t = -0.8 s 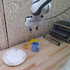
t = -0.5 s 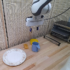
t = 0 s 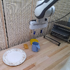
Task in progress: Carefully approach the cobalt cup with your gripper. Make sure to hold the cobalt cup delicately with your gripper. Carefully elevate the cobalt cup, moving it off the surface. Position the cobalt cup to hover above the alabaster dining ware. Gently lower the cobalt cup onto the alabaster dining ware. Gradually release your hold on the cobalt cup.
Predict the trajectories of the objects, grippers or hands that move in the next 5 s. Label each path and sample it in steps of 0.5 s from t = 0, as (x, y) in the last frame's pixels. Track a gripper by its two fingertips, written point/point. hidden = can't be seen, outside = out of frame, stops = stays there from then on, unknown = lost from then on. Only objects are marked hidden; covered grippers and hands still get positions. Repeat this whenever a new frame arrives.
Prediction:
blue cup: (36, 47) (36, 47) (36, 47) (36, 47) (36, 47) (36, 46) (36, 42) (35, 39) (29, 38) (21, 42) (16, 48)
gripper: (41, 33)/(35, 34) (42, 37)/(36, 38) (43, 41)/(37, 42) (43, 45)/(37, 46) (42, 46)/(38, 47) (39, 46)/(39, 46) (40, 43)/(39, 43) (38, 37)/(38, 37) (32, 36)/(32, 37) (24, 40)/(23, 40) (18, 46)/(18, 46)

